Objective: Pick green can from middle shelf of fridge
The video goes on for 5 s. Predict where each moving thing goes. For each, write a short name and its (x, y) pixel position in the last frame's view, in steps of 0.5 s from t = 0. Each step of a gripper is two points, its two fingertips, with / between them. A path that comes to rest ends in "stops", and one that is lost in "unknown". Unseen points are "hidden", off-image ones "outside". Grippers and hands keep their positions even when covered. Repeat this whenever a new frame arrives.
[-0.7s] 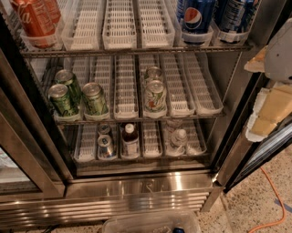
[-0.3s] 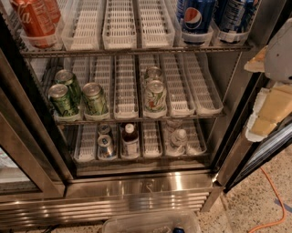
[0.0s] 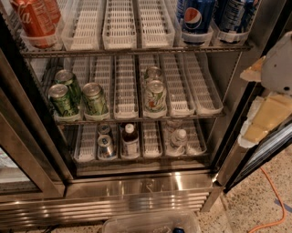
robot gripper: (242, 145)/(240, 76) (208, 152)/(213, 88) (193, 158)/(201, 95) (186, 165)/(195, 101) (179, 171)/(189, 107) (157, 183)/(173, 120) (137, 185)/(157, 125) (123, 181)/(145, 125) (115, 178)/(140, 123) (100, 169)/(131, 120) (89, 159)/(122, 111)

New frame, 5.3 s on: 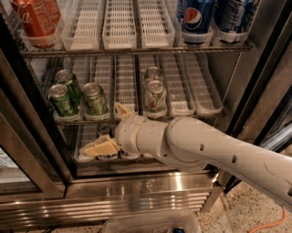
green soda can: (95, 101) (95, 101) (95, 101) (95, 101) (95, 101) (95, 101) (95, 101) (95, 101) (94, 101) (94, 101) (89, 95)
robot gripper: (81, 152)/(116, 103) (79, 152)/(115, 104) (76, 148)/(113, 103) (74, 142)/(114, 99) (75, 135)/(116, 95) (72, 131)/(115, 92) (69, 126)/(113, 90) (70, 119)/(110, 89) (78, 107)/(104, 91) (79, 106)/(103, 91) (74, 101)/(99, 85)

